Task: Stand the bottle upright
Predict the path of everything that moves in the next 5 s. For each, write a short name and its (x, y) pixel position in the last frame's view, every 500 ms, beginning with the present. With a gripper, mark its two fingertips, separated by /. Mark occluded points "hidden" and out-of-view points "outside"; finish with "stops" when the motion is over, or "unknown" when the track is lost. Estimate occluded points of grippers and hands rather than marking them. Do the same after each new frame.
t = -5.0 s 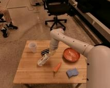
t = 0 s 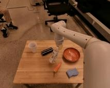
clear plastic bottle with white label: (54, 56) (54, 56) (54, 57) (53, 57) (53, 58) (53, 59) (52, 59) (52, 57) (52, 56) (52, 54) (52, 52)
robot's right gripper: (59, 50)/(58, 50) (59, 51)/(58, 50) (59, 51)/(58, 51) (58, 51)/(58, 51) (58, 52)/(58, 51) (58, 52)/(58, 52) (59, 53)/(57, 52) (58, 51)/(57, 51) (58, 50)/(57, 50) (57, 49)/(57, 48) (57, 46)/(56, 45)

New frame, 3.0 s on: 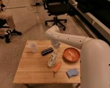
clear plastic bottle with white label: (52, 59) (52, 57) (52, 56) (52, 54) (52, 52) (52, 53) (52, 53) (52, 53) (52, 54) (52, 54) (52, 55)
robot's right gripper: (59, 53)/(57, 52) (58, 51)/(57, 51) (58, 50)/(57, 50) (57, 49)/(57, 48) (57, 46)/(56, 45) (57, 49)/(57, 48) (57, 49)/(57, 49) stops

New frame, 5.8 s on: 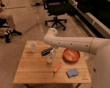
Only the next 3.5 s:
clear plastic bottle with white label: (52, 56) (52, 56) (52, 56) (51, 56) (50, 55) (49, 55) (48, 56) (47, 56)
robot's right gripper: (56, 50)/(56, 49) (56, 50)/(56, 49) (56, 50)/(55, 49) (56, 50)/(55, 49) (55, 49)/(54, 49) (53, 48)/(52, 48) (52, 48)/(51, 47) (50, 48)/(49, 48)

